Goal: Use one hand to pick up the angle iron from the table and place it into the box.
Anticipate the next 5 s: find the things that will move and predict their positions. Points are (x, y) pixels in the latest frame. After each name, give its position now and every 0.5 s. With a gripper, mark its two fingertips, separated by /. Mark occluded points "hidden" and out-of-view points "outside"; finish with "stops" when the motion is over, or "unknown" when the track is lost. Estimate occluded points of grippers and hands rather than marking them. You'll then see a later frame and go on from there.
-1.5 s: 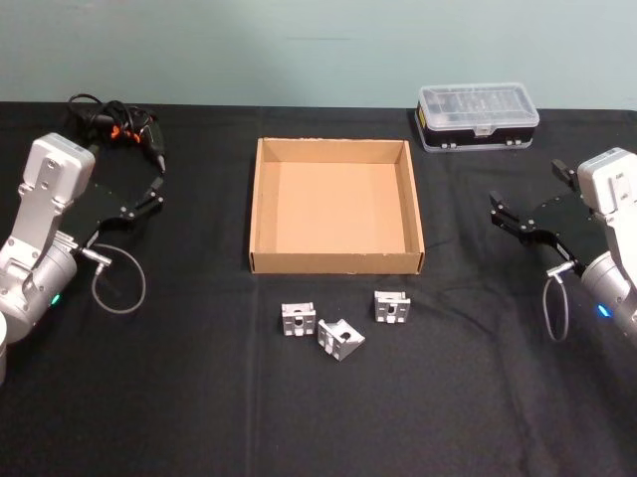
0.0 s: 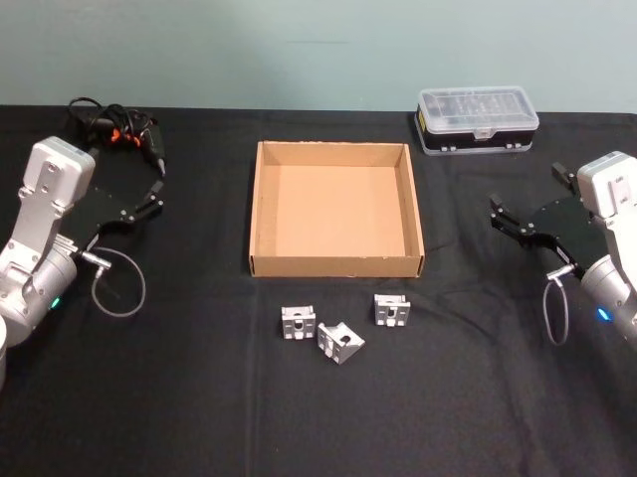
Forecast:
robot's right gripper: (495, 199)/(554, 168) (481, 154)/(539, 121) (443, 121)/(492, 78) (394, 188)/(422, 135) (388, 273)/(396, 216) (398, 312)/(398, 252) (401, 331)/(399, 269) (401, 340)/(399, 279) (398, 343)/(397, 282) (394, 328)/(395, 285) (395, 309)/(396, 295)

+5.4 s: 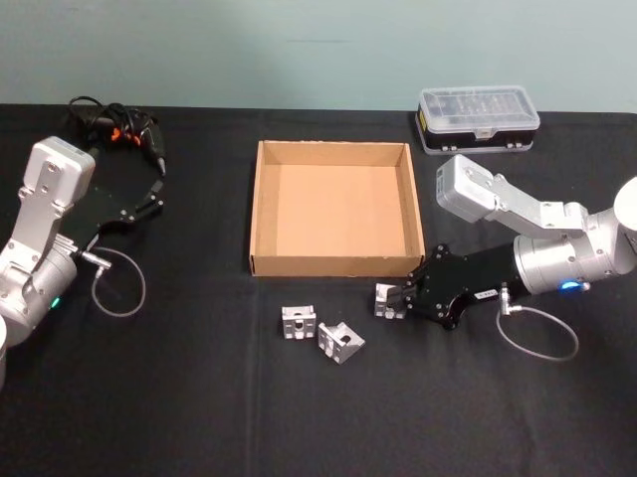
silver angle bracket: (391, 301) (372, 291) (359, 207) (359, 174) (364, 172) (365, 174) (362, 175) (357, 188) stops
robot's right gripper: (393, 301)/(393, 297) (377, 290)/(377, 286) (362, 204)/(363, 200) (366, 168)/(368, 164) (364, 173)/(367, 170) (366, 171)/(368, 168) (360, 170)/(363, 167) (354, 182)/(365, 171) (344, 183)/(371, 154) (340, 158)/(376, 116) (328, 215)/(349, 162)

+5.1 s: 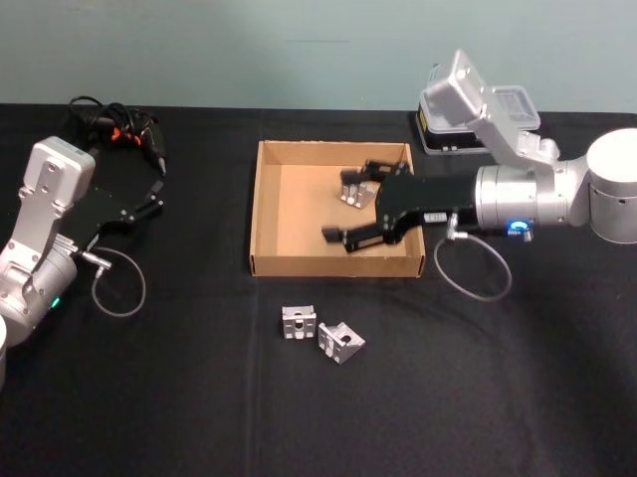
silver angle bracket: (299, 320) (299, 320) (299, 320) (299, 320) (299, 320) (299, 320) (299, 320) (302, 321) (297, 324) (292, 307) (280, 247)
robot's right gripper: (327, 238)/(343, 183) (324, 273)/(331, 215) (310, 311)/(310, 249) (311, 339)/(305, 275) (309, 348)/(303, 284) (302, 352)/(297, 289) (296, 341)/(294, 293) (306, 332)/(305, 314) (303, 331)/(303, 325) (299, 314)/(299, 308) (287, 254)/(287, 248)

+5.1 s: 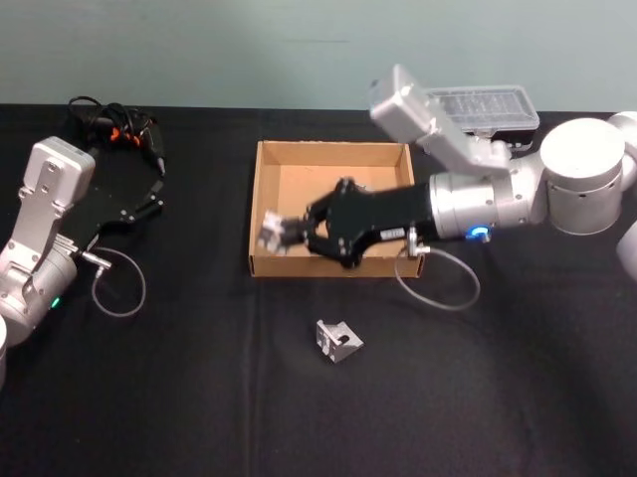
silver angle bracket: (277, 234) (306, 154) (308, 166) (313, 176) (321, 188) (323, 200) (328, 218) stops
robot's right gripper: (286, 234)/(287, 228) (312, 157)/(314, 152) (312, 172)/(314, 167) (315, 183)/(318, 178) (322, 194)/(325, 190) (322, 204)/(325, 199) (310, 216)/(324, 190) (311, 202)/(338, 154) (322, 215)/(341, 156) (329, 288)/(330, 222) (351, 336)/(342, 270)

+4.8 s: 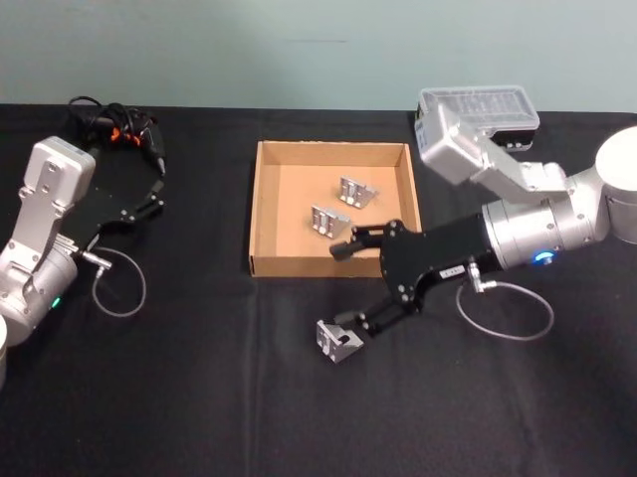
silver angle bracket: (338, 340) (338, 340) (338, 340) (338, 340) (338, 340) (337, 338) (337, 337) (328, 333) (322, 326) (308, 272) (341, 202)
robot's right gripper: (341, 320)/(335, 253) (354, 348)/(343, 283) (343, 368)/(331, 302) (340, 370)/(329, 305) (333, 370)/(324, 306) (333, 370)/(326, 309) (329, 355)/(325, 319) (327, 341)/(326, 330) (326, 332)/(325, 326) (304, 272)/(304, 266) (344, 196)/(346, 191)

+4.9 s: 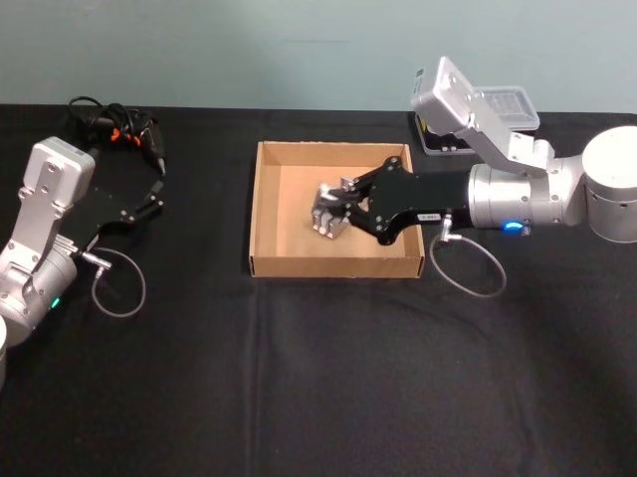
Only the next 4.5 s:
silver angle bracket: (330, 202) (381, 202) (395, 220) (373, 241) (378, 246) stops
robot's right gripper: (332, 204)/(334, 198) (380, 202)/(382, 198) (392, 222)/(395, 218) (383, 224)/(388, 215) (367, 235)/(383, 200) (355, 208)/(384, 157) (387, 146)/(431, 100) (440, 158)/(491, 120) (449, 180)/(499, 144) (448, 179)/(499, 143)

